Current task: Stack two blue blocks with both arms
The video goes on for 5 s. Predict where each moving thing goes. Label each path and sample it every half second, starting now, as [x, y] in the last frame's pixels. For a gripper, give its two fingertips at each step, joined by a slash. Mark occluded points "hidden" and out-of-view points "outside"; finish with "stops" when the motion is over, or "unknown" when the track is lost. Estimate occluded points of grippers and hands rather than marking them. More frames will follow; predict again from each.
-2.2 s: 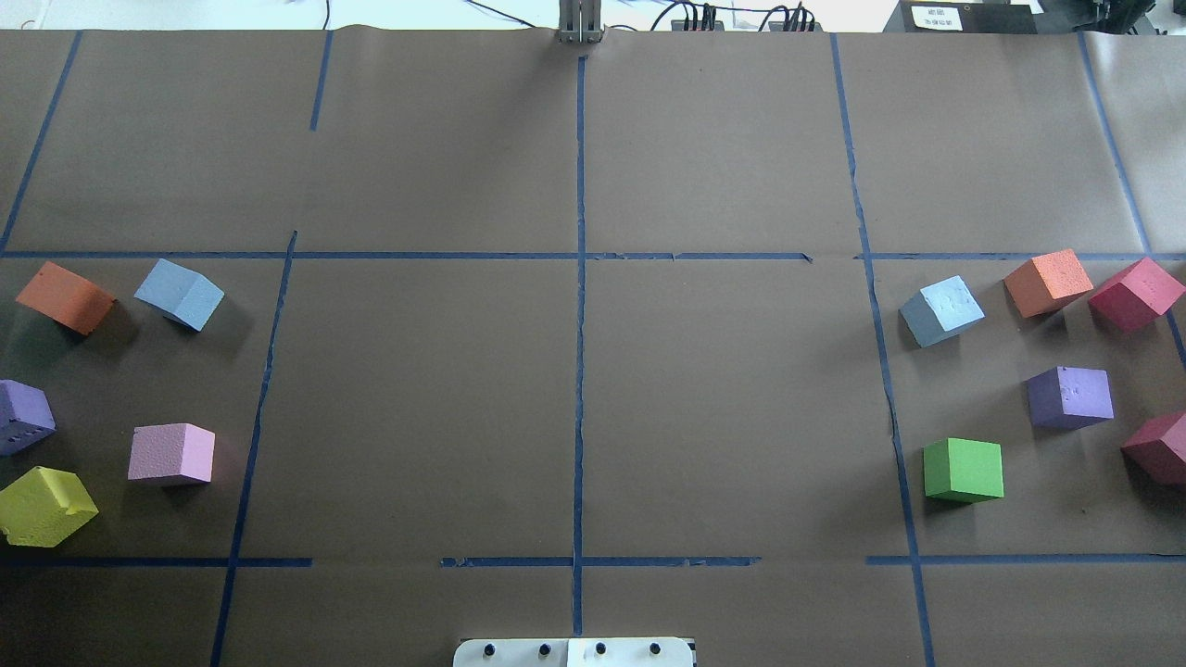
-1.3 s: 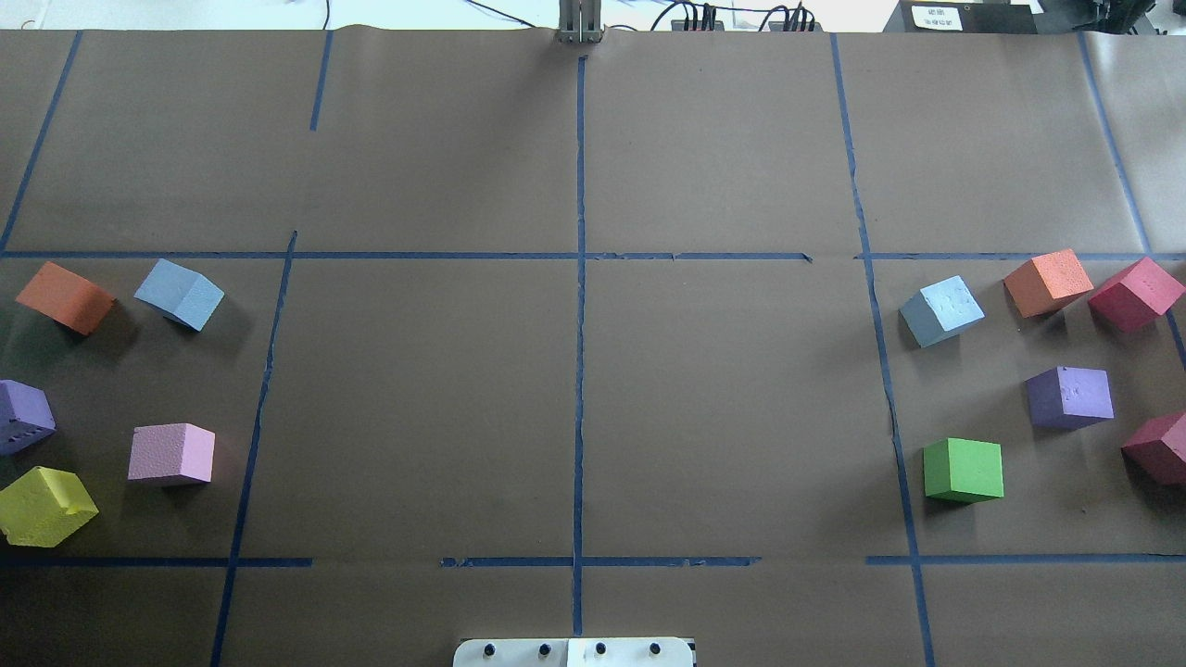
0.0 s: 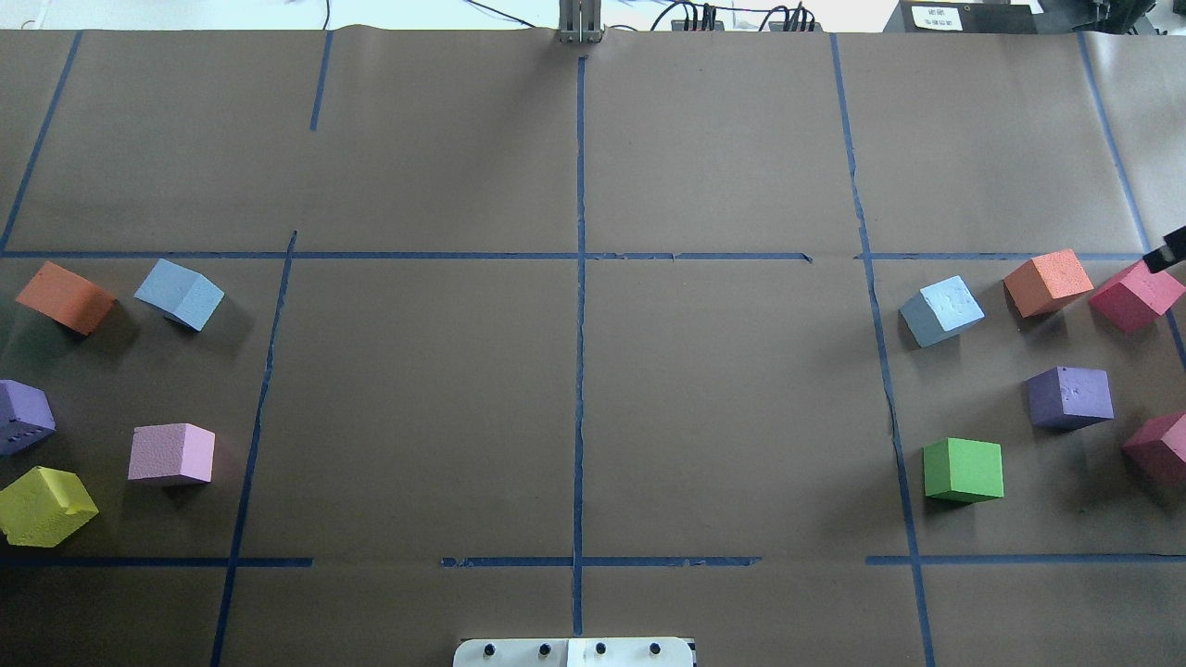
light blue block: [941, 311] [941, 311] [941, 311] [941, 311] [896, 297] [798, 284] [635, 300] [600, 317] [580, 326] stops
robot's right gripper: [1153, 266]/outside [982, 282]/[1041, 263] [930, 306]/[987, 285] [915, 329]/[969, 305] [903, 321]/[937, 306] [772, 284]/[810, 277] [609, 296]/[650, 301] [566, 318]/[604, 325] [563, 328]/[602, 334] [560, 330]/[605, 335] [541, 311]/[610, 318]

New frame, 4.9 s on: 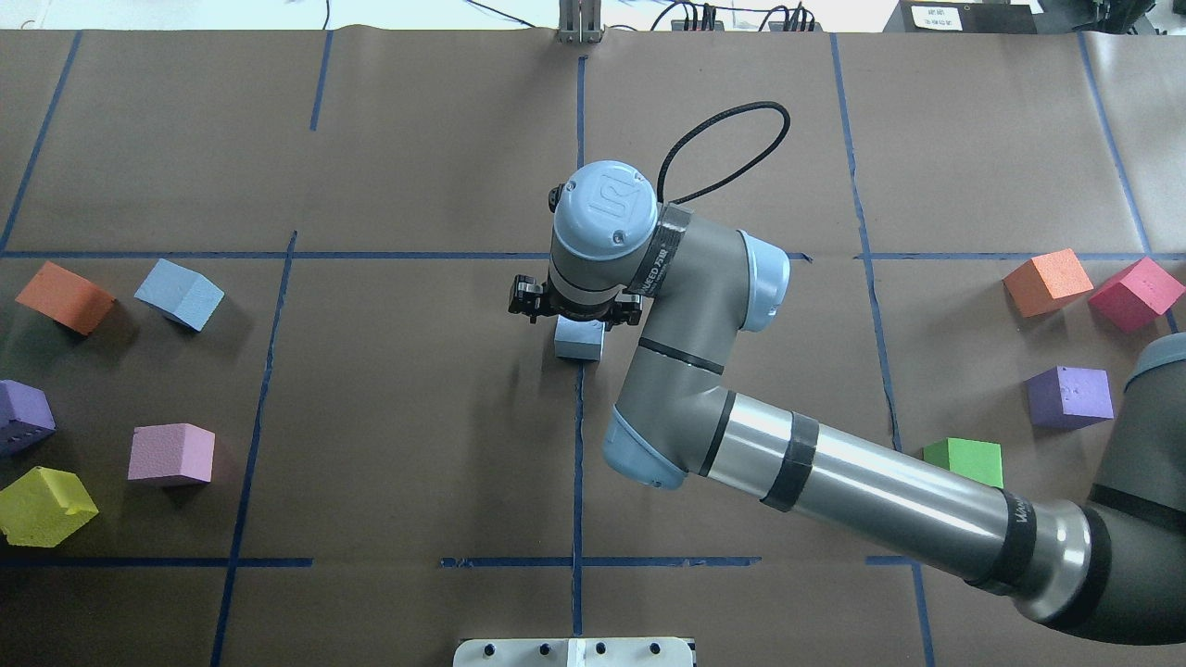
light blue block: [180, 295] [180, 295] [180, 295] [180, 295] [180, 295] [181, 295] [183, 296] [188, 296] [258, 272] [483, 288] [553, 298]
robot's left gripper: outside outside [89, 226]/[134, 265] [153, 242]/[201, 276] [165, 255]/[215, 285] [171, 279]/[223, 306] [163, 286]/[215, 311] [187, 294]/[224, 309] [290, 267]/[330, 268] [470, 288]/[516, 286] [540, 293]/[586, 297]
robot's right gripper: [541, 318]/[608, 325] [593, 282]/[668, 293] [665, 267]/[740, 281] [697, 275]/[771, 289] [702, 278]/[776, 292] [703, 280]/[777, 293] [703, 282]/[776, 295] [705, 284]/[778, 297] [766, 279]/[840, 292] [899, 263]/[975, 268] [918, 264]/[994, 268]

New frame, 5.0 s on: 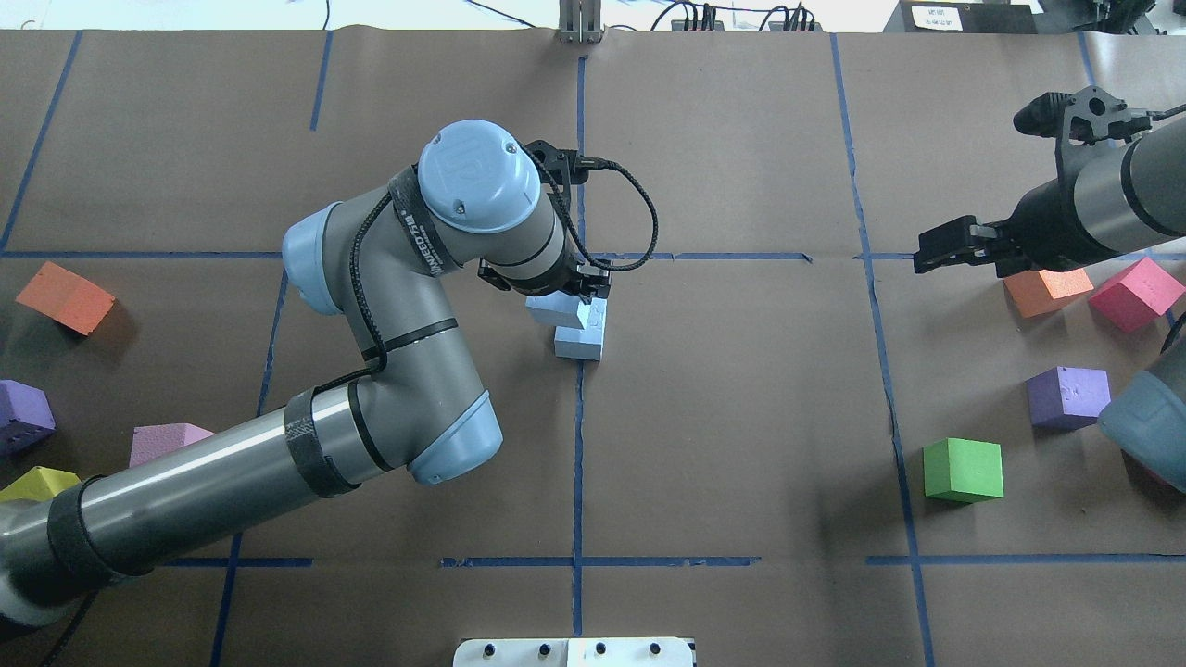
light blue block: [558, 298] [561, 304] [580, 308] stops
robot's left gripper: [540, 295]/[586, 298] [540, 305]/[587, 309] [559, 308]/[606, 311] [560, 310]/[606, 313] [559, 312]/[605, 315] [556, 313]/[605, 316] [549, 306]/[621, 311] [524, 299]/[605, 307] [397, 288]/[480, 306] [136, 249]/[216, 286] outside
robot's right gripper: [918, 264]/[994, 268] [916, 264]/[992, 268] [916, 265]/[992, 269] [916, 266]/[992, 271] [916, 267]/[991, 272] [915, 268]/[991, 273] [915, 269]/[990, 273] [913, 268]/[987, 272] [935, 256]/[1010, 258] [1078, 222]/[1157, 208] outside

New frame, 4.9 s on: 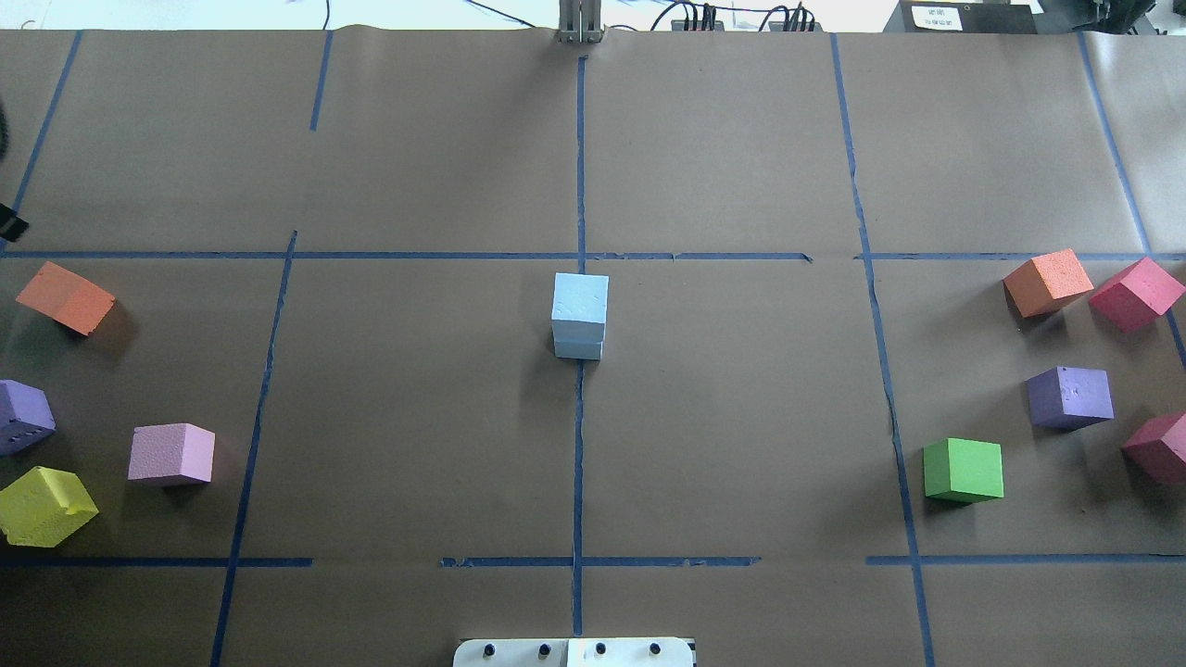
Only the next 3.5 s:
robot's left gripper: outside/[20, 238] outside outside outside outside outside stops

